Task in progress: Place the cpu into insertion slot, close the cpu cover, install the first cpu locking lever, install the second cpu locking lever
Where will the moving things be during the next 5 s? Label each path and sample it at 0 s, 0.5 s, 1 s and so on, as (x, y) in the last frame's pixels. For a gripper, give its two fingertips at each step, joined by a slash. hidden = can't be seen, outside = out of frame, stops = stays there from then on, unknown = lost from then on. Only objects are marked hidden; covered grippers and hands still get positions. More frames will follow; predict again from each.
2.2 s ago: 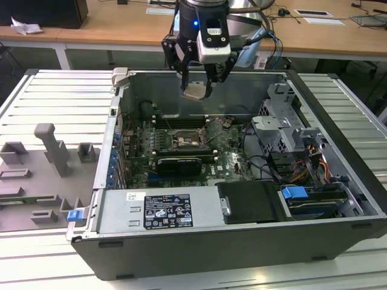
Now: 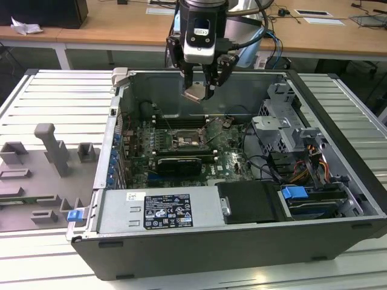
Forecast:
gripper: (207, 101)/(190, 92) (207, 102)/(190, 93) (207, 103)/(191, 93) (207, 104)/(192, 93) (207, 105)/(193, 94) (207, 105)/(194, 94) (207, 106)/(195, 94) (206, 107)/(196, 94) (206, 107)/(197, 95) stops

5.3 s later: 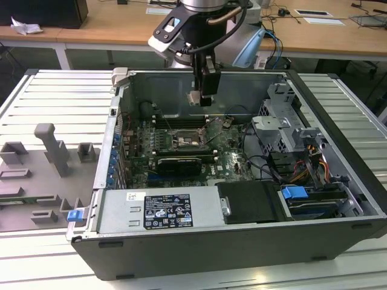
silver square cpu: (201, 97) (201, 98) (201, 99) (201, 102) (200, 106) (199, 108) (199, 111) (198, 113) (197, 118) (197, 122) (194, 127)
gripper: (205, 109)/(200, 96) (204, 110)/(201, 96) (203, 111)/(202, 97) (202, 114)/(202, 101) (202, 118)/(201, 104) (202, 119)/(200, 106) (203, 121)/(198, 108) (202, 124)/(197, 111) (201, 128)/(197, 115) (200, 132)/(196, 119) (197, 139)/(194, 125)

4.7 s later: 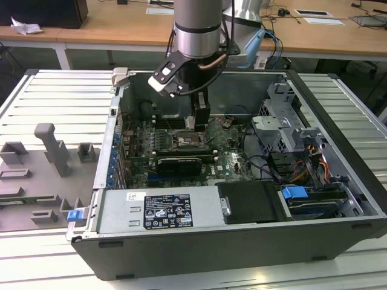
silver square cpu: (197, 123) (193, 129) (190, 131) (189, 132) (189, 135) stops
gripper: (199, 135)/(196, 122) (194, 140)/(192, 127) (191, 140)/(188, 128) (190, 142)/(188, 130) (190, 145)/(188, 132) (189, 147)/(188, 134) stops

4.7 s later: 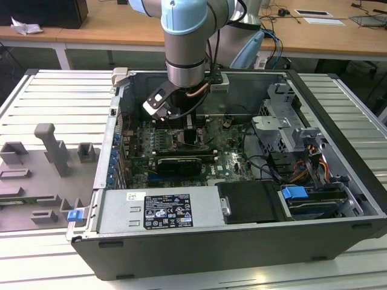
gripper: (189, 148)/(188, 136) (190, 148)/(188, 136) (190, 149)/(188, 134) (190, 147)/(188, 132) (190, 144)/(188, 133) (189, 139)/(189, 137) (189, 137)/(189, 137) stops

